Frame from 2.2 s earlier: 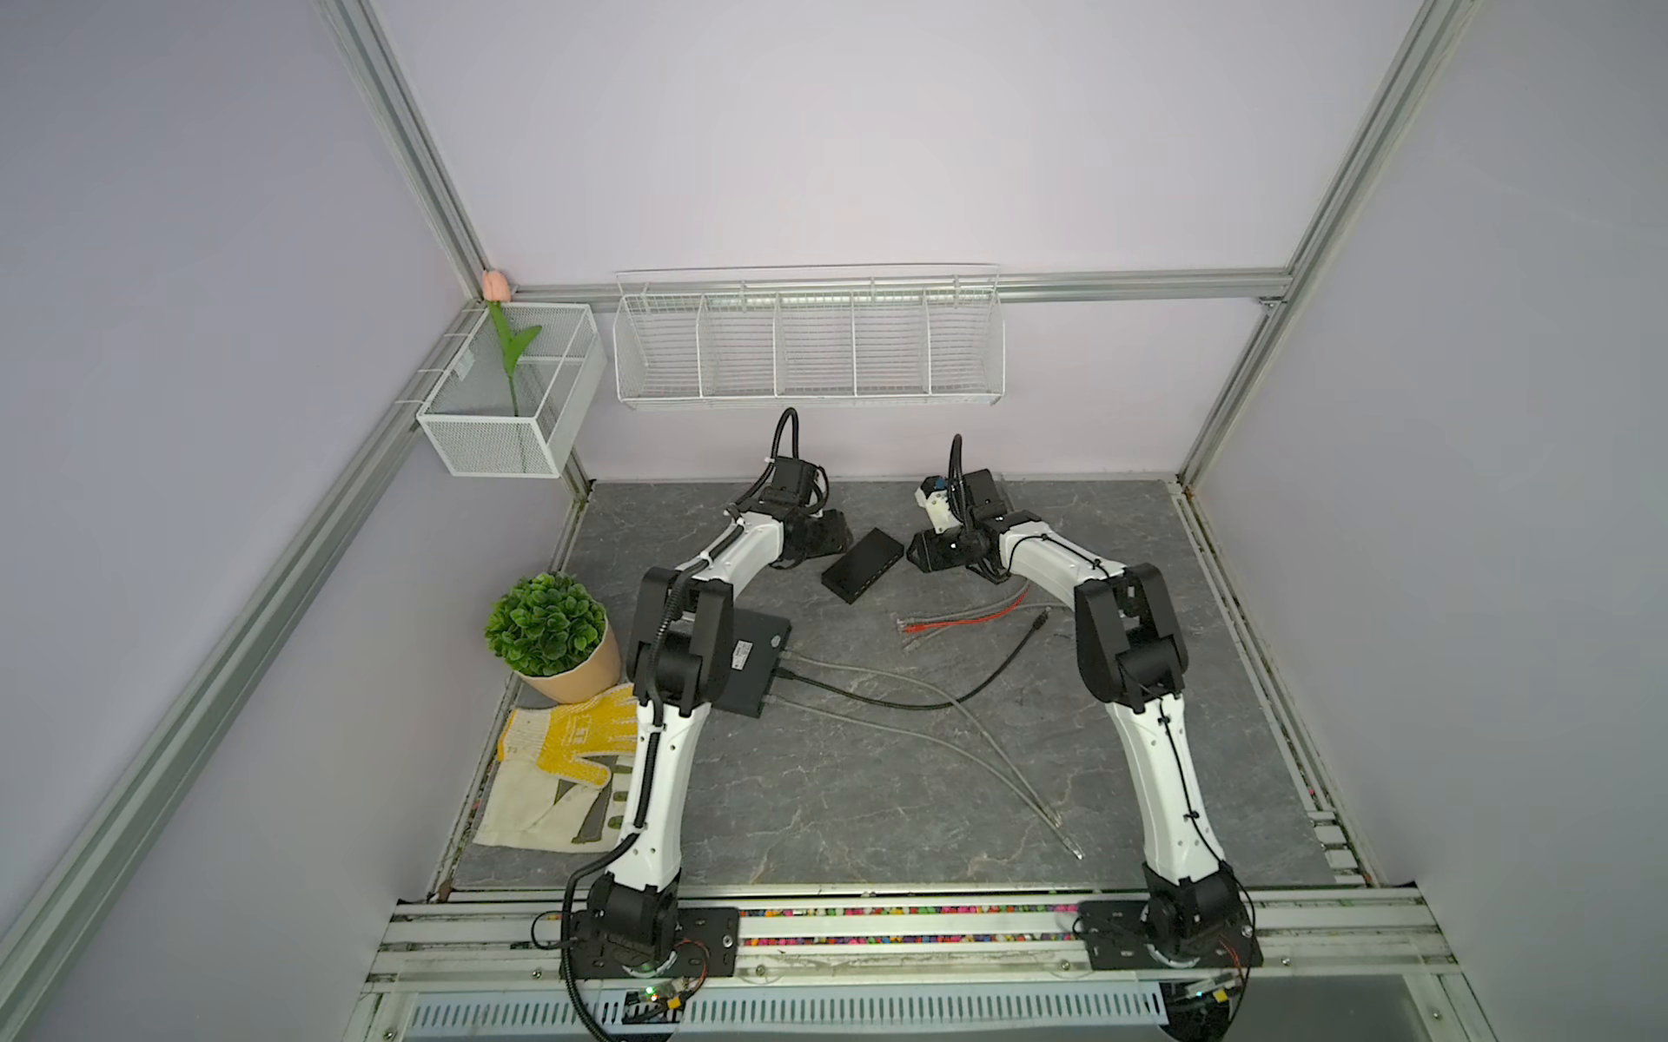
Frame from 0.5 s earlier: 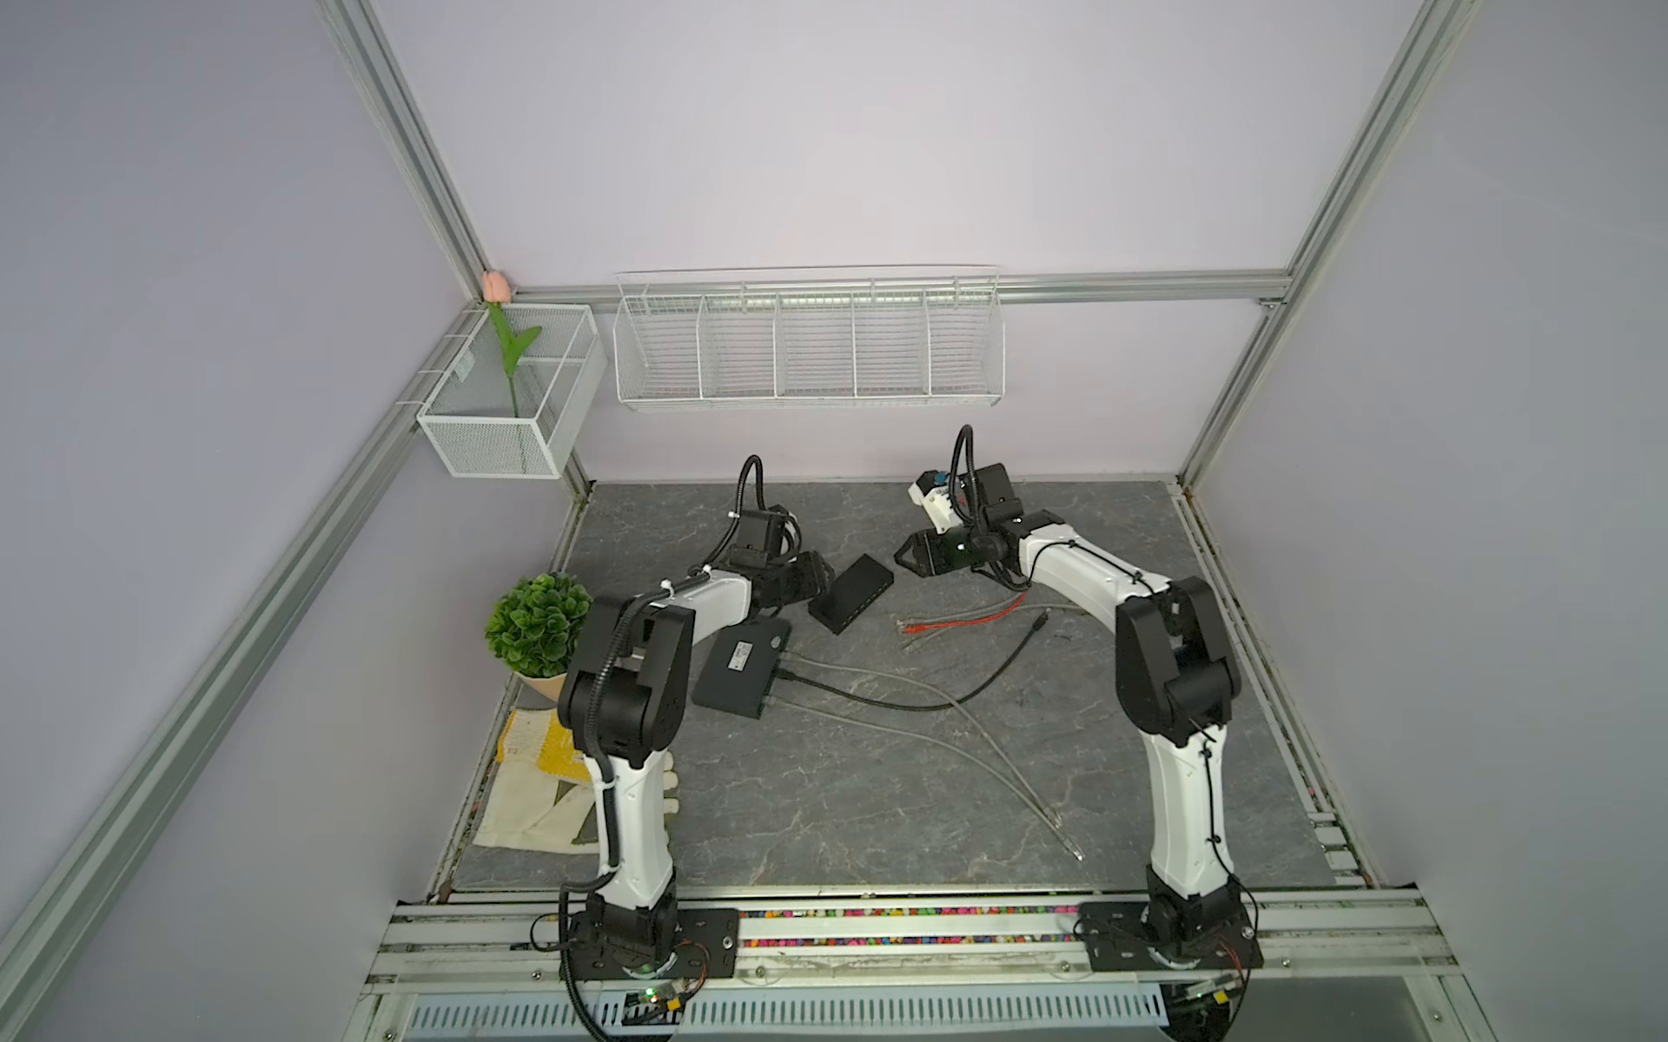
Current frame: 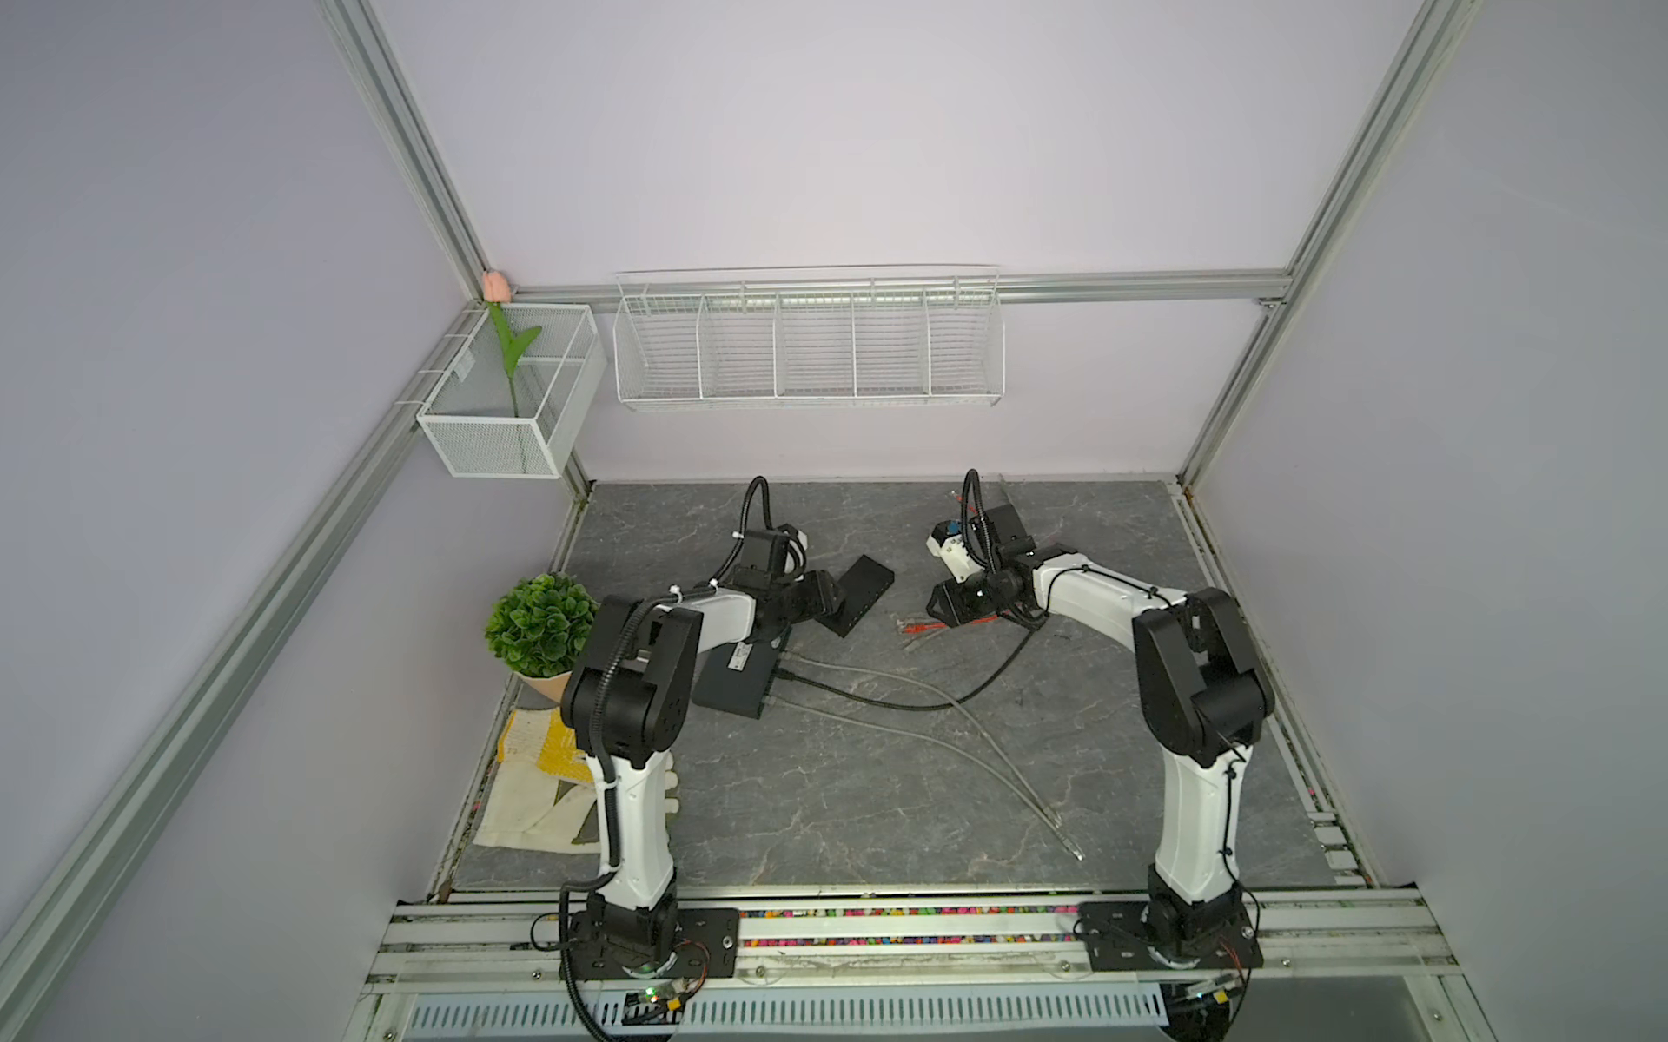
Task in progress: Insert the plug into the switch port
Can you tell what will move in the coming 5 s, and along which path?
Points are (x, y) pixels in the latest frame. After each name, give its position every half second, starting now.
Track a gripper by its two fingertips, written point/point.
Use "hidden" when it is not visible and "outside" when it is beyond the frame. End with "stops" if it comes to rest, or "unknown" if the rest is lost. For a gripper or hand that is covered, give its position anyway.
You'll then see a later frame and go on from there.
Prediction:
red ethernet cable: (967, 617) (970, 612) (990, 584) (998, 598) (996, 636) (985, 661) (971, 669) (957, 677) (948, 681) stops
left gripper: (829, 610)/(837, 586) (824, 612)/(826, 586) (818, 604)/(829, 581) (811, 612)/(821, 587) (811, 626)/(822, 598) (828, 637)/(838, 606) (852, 644)/(861, 609) (876, 651)/(885, 611) (892, 649)/(900, 611) (899, 636)/(910, 610) (901, 636)/(912, 614)
right gripper: (925, 610)/(938, 625) (925, 620)/(938, 633) (917, 625)/(928, 638) (919, 627)/(930, 640) (926, 618)/(935, 630) (929, 616)/(936, 627) (926, 623)/(931, 634) (924, 630)/(927, 641) (923, 634)/(924, 646) (923, 636)/(920, 654) (933, 640)/(931, 660)

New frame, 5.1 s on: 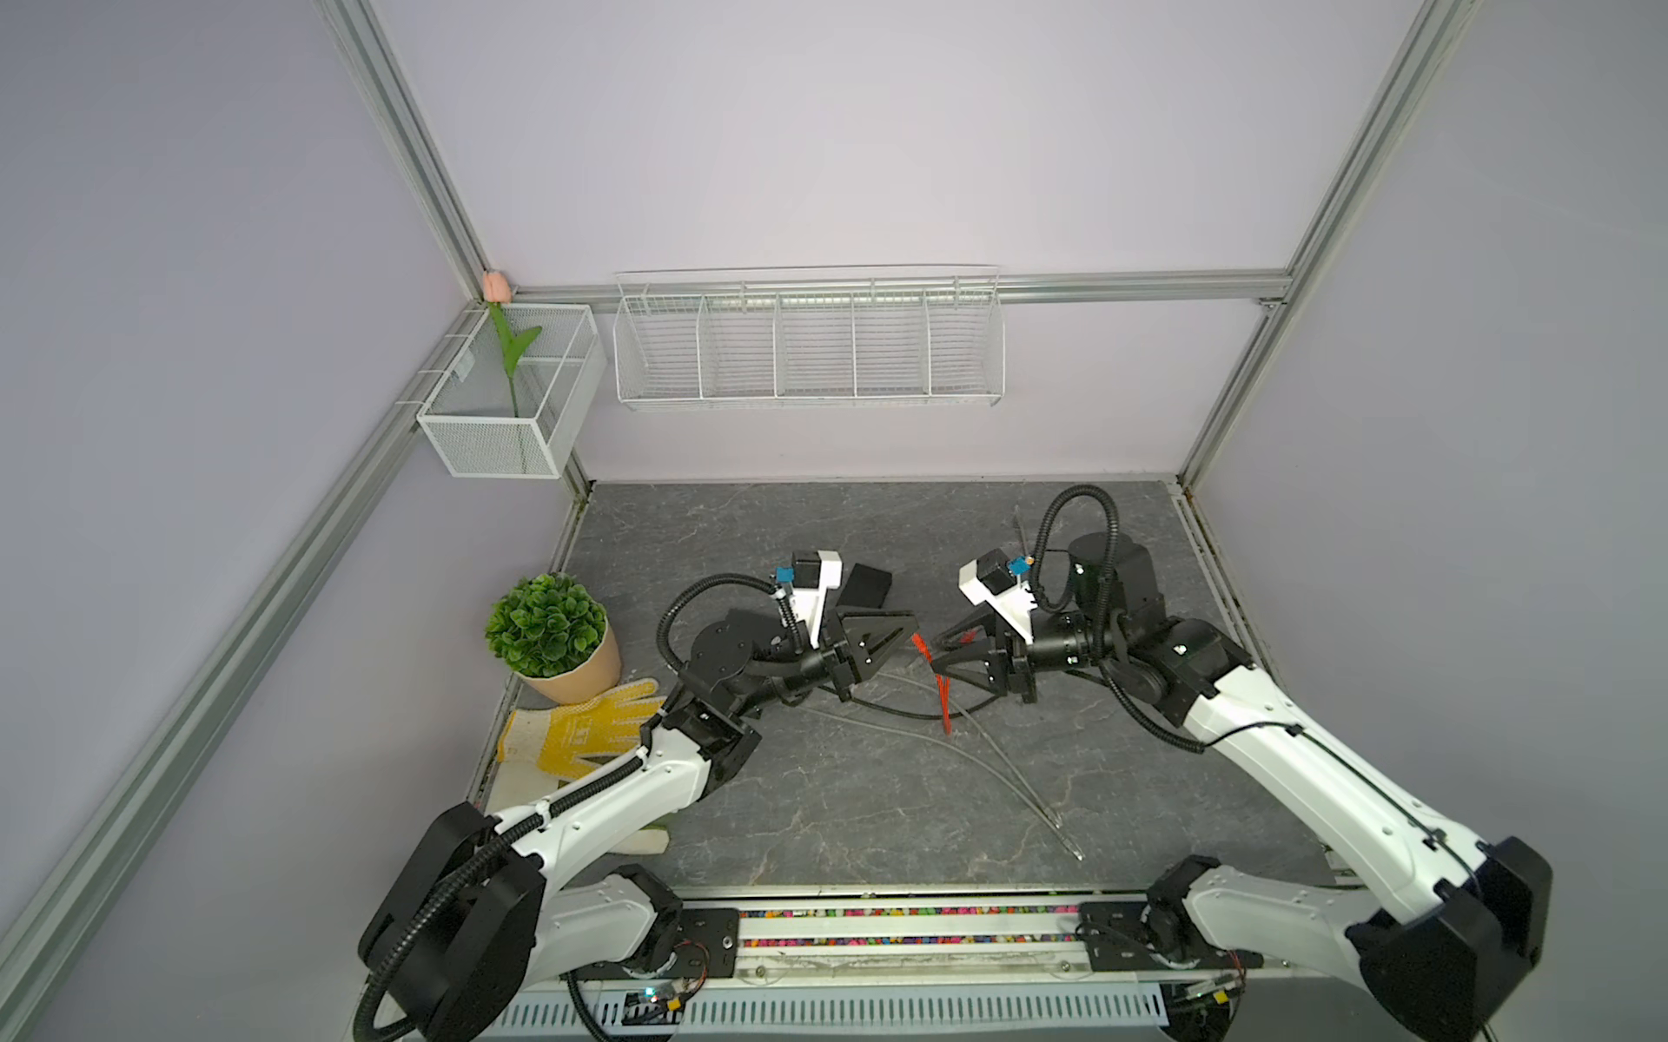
red ethernet cable: (941, 685) (941, 685) (941, 687) (990, 594) (1095, 542) (1003, 584) (998, 597) stops
left gripper: (902, 636)/(912, 615) (902, 638)/(912, 617) (904, 640)/(914, 620) (858, 628)/(831, 597) (816, 638)/(787, 615) (805, 636)/(808, 607) (819, 605)/(821, 581) (833, 599)/(836, 573) (839, 607)/(842, 581) stops
right gripper: (936, 641)/(933, 662) (928, 656)/(930, 667) (921, 659)/(924, 669) (967, 547)/(975, 557) (920, 586)/(930, 597) (889, 604)/(899, 615) stops

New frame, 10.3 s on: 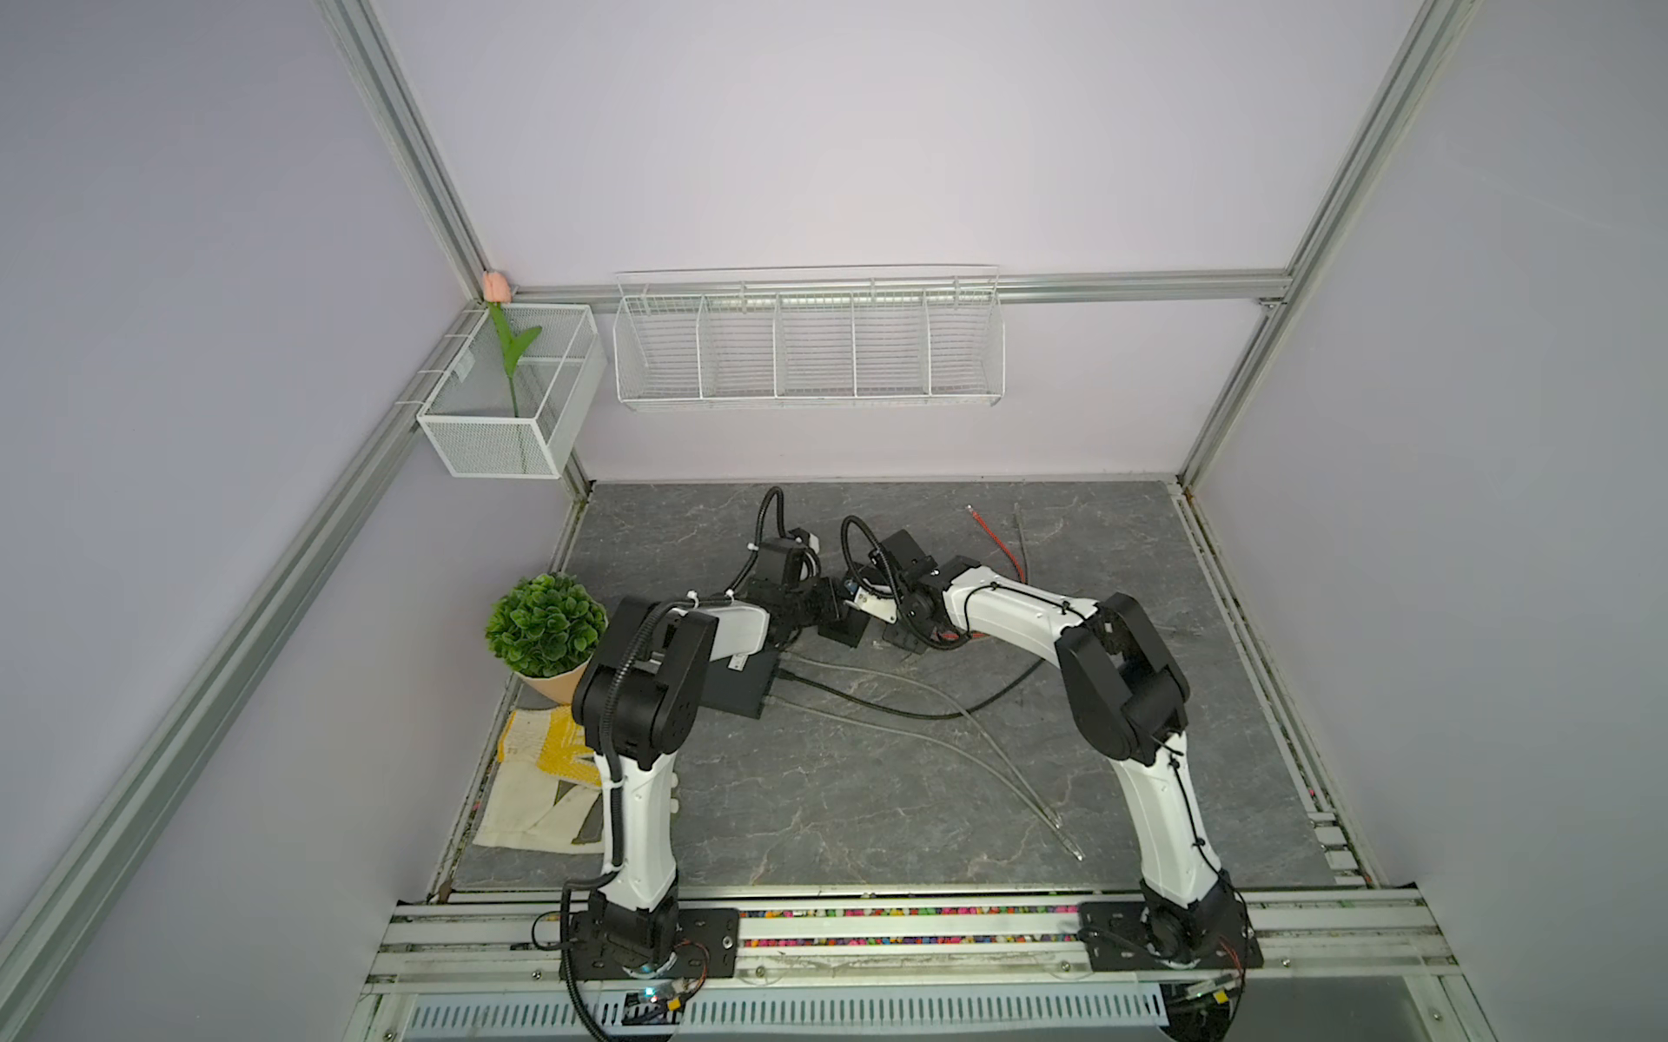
red ethernet cable: (1001, 594) (1001, 594) (1001, 594) (999, 594) (997, 594) (996, 594) (966, 594) (936, 594) (957, 590) (969, 592) (971, 600)
right gripper: (876, 628)/(884, 636) (876, 628)/(884, 636) (876, 625)/(884, 633) (875, 626)/(883, 634) (874, 627)/(882, 635) (873, 628)/(881, 636) (859, 645)/(868, 653) (844, 662)/(855, 669) (855, 649)/(864, 656) stops

